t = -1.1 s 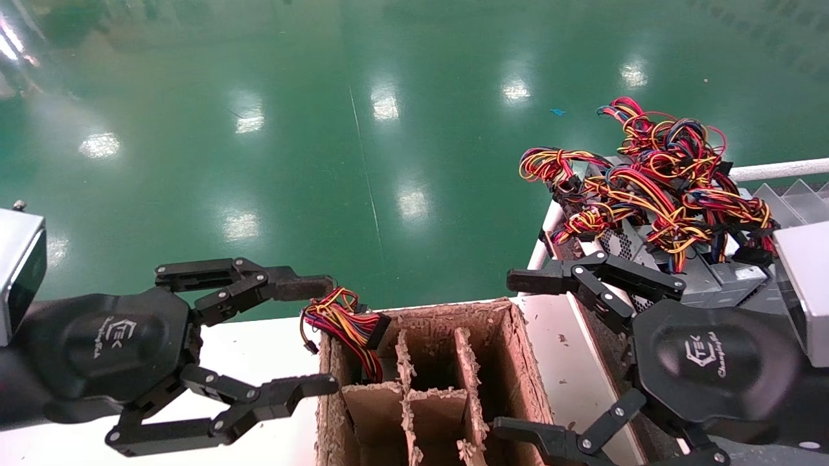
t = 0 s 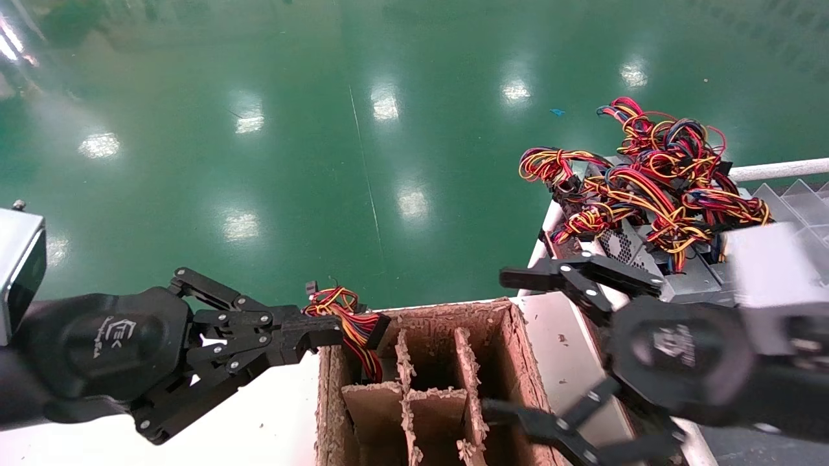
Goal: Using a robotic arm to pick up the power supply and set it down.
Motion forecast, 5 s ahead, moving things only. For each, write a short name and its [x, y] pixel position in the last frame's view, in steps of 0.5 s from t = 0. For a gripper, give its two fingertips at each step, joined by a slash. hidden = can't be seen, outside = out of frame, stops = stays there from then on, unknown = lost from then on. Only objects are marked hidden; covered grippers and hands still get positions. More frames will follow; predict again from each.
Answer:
gray power supply with colored cables: [363, 359] [363, 359] [363, 359] [363, 359] [363, 359] [363, 359] [363, 359] [363, 359] [365, 329] [388, 287] [465, 263]
cardboard box with dividers: [435, 392] [435, 392] [435, 392] [435, 392] [435, 392] [435, 392] [435, 392] [437, 391] [421, 381] stops
robot's left gripper: [343, 337]/[343, 327] [343, 336]/[343, 328] [342, 350]/[341, 314] [331, 382]/[332, 289] [317, 407]/[320, 273] [313, 412]/[317, 270] stops
robot's right gripper: [481, 397]/[494, 298] [448, 366]/[468, 290] [381, 333]/[408, 275] [338, 342]/[366, 287] [312, 345]/[341, 294] [301, 338]/[328, 295] [301, 336]/[315, 312] [306, 322]/[311, 313] [320, 272]/[323, 266] [364, 193]/[368, 187] [470, 115]/[474, 108]

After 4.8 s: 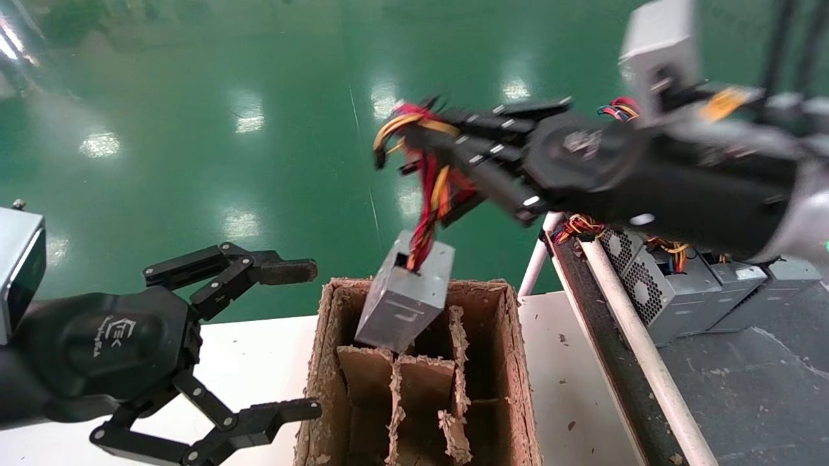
gray power supply with colored cables: [408, 263] [549, 263] [644, 293] [703, 325] [742, 355] [763, 372] [733, 342] [714, 325] [708, 326] [693, 333] [693, 333]
robot's right gripper: [416, 140]/[420, 134] [574, 115]/[578, 108] [727, 145]/[731, 137] outside outside outside [817, 250]/[822, 244] [756, 220]/[760, 214] [741, 217]/[748, 209] [732, 217]/[751, 194] [675, 240]/[704, 194]

